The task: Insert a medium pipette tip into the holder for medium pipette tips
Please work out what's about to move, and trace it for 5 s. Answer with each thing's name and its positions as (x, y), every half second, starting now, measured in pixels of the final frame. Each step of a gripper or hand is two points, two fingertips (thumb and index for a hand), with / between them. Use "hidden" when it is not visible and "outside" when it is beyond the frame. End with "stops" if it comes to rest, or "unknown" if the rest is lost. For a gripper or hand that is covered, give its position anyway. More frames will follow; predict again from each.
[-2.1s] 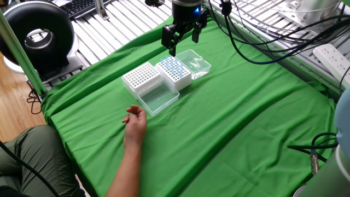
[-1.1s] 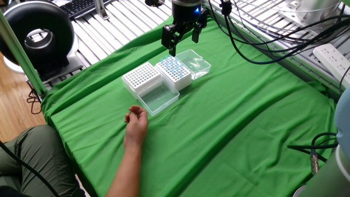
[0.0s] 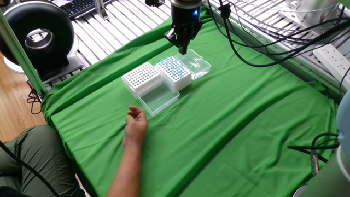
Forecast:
human hand: (129, 117)/(130, 106) (128, 117)/(128, 106) (127, 116)/(126, 107) (129, 115)/(125, 107) (124, 116)/(126, 106) (129, 112)/(127, 106) (129, 115)/(127, 106) (133, 111)/(127, 111) stops
gripper: (182, 54)/(182, 53) (184, 60)/(184, 60) (184, 67)/(184, 66) (184, 69)/(185, 69) (186, 70)/(191, 66) (185, 71)/(191, 65) (180, 70)/(187, 65) (179, 71)/(185, 65) (178, 73)/(184, 68) (177, 74)/(183, 69) (177, 76)/(183, 71)

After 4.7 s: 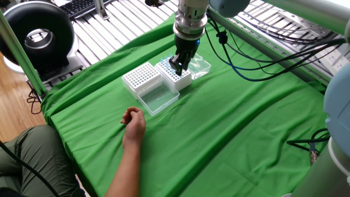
blue pipette tip: (181, 76) (181, 76) (181, 76) (181, 76) (181, 76) (183, 76) (183, 72) (181, 69) (174, 69) (170, 68) (169, 70)
human hand: (132, 112)/(127, 110) (130, 109)/(127, 110) (130, 112)/(127, 110) (129, 113)/(127, 109) (128, 112)/(126, 108) (123, 115)/(125, 107) (121, 115)/(125, 106) (121, 116)/(125, 105) (125, 116)/(127, 106) (122, 116)/(125, 106) (121, 117)/(124, 105)
gripper: (177, 75)/(183, 69) (178, 77)/(183, 71) (177, 78)/(183, 73) (179, 77)/(181, 75) (181, 76)/(181, 75) (182, 74)/(182, 74) (183, 69)/(183, 69) (181, 63)/(181, 63) (172, 64)/(172, 64) (169, 62)/(170, 62) (167, 65)/(167, 65)

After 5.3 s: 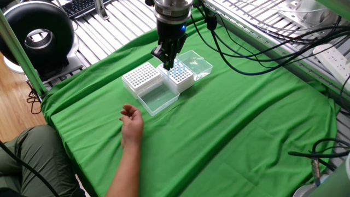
blue pipette tip: (168, 73) (162, 70) (151, 63) (151, 60) (152, 60) (151, 60) (148, 59) (147, 59) (150, 60) (153, 63) (155, 66)
human hand: (123, 116)/(124, 106) (121, 117)/(123, 105) (122, 114)/(122, 107) (122, 114)/(121, 108) (125, 113)/(124, 109) (141, 113)/(148, 104) (139, 113)/(146, 104) (138, 113)/(144, 104) (137, 113)/(143, 104) (137, 112)/(142, 103) (136, 111)/(141, 101)
gripper: (167, 68)/(167, 68) (160, 65)/(160, 64) (150, 58)/(150, 58) (150, 55)/(150, 55) (152, 56)/(152, 56) (150, 56)/(150, 55) (147, 55)/(147, 55) (146, 55)/(146, 55) (151, 57)/(151, 57) (154, 60)/(154, 60) (155, 62)/(155, 61)

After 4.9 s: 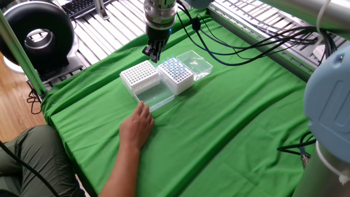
human hand: (136, 111)/(141, 101) (136, 111)/(141, 101) (136, 111)/(142, 101) (136, 111)/(142, 101) (136, 111)/(142, 101) (136, 111)/(142, 101) (136, 111)/(142, 101) (136, 111)/(142, 101) (143, 106)/(153, 97) (172, 86)/(195, 76) (169, 85)/(193, 73)
gripper: (155, 61)/(155, 61) (155, 62)/(155, 62) (153, 63)/(154, 63) (155, 68)/(160, 62) (159, 67)/(162, 62) (166, 72)/(170, 67) (172, 76)/(177, 69) (172, 79)/(178, 72) (173, 77)/(178, 70) stops

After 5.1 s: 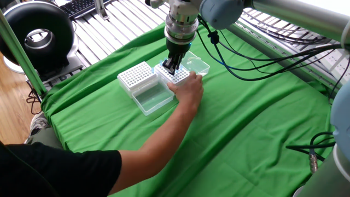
white pipette tip box with clear lid: (145, 88) (145, 88) (145, 88) (145, 88) (145, 88) (145, 88) (145, 88) (145, 88) (145, 88) (148, 90) (159, 97)
blue pipette tip: (153, 71) (153, 71) (153, 71) (153, 71) (153, 71) (153, 71) (153, 71) (153, 71) (153, 71) (155, 73) (166, 80)
human hand: (168, 84)/(192, 72) (168, 85)/(192, 72) (168, 88)/(191, 78) (170, 93)/(189, 88) (171, 97)/(187, 96) (171, 97)/(186, 97) (171, 97)/(185, 97) (171, 97)/(183, 98) (165, 100)/(174, 100) (143, 112)/(151, 109) (153, 114)/(168, 115)

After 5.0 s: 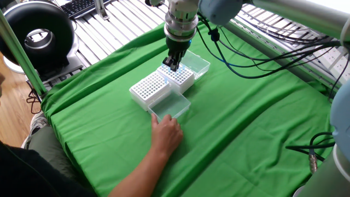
blue pipette tip: (174, 73) (171, 69) (168, 66) (165, 64) (163, 67) (162, 70) (162, 73) (163, 76) (164, 80) stops
gripper: (173, 70)/(174, 70) (173, 63)/(174, 63) (170, 59)/(171, 59) (164, 60)/(165, 60) (160, 62)/(160, 62) (160, 65)/(160, 65) (161, 69)/(161, 68) (161, 71)/(161, 71) (160, 77)/(166, 71) (167, 75)/(172, 69) (174, 74)/(178, 68)

